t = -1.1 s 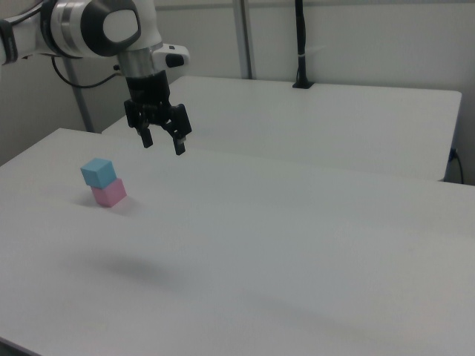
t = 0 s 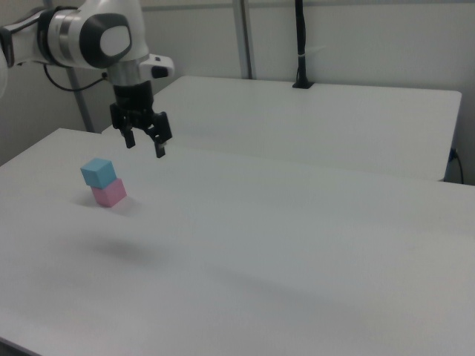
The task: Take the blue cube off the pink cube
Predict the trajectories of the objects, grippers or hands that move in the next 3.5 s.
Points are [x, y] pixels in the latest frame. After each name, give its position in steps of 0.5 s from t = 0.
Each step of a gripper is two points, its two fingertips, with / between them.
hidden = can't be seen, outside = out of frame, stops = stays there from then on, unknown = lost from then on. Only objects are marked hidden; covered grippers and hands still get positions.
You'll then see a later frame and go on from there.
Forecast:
blue cube: [99, 173] [99, 173] [99, 173] [101, 173] [112, 177] [152, 188] [192, 200] [203, 212]
robot gripper: [131, 147]/[160, 156] [101, 155]/[126, 165] [83, 161]/[106, 171] [86, 162]/[107, 172] [99, 166]/[117, 175] [139, 178]/[158, 186] [180, 189]/[198, 197] [188, 189]/[216, 194]

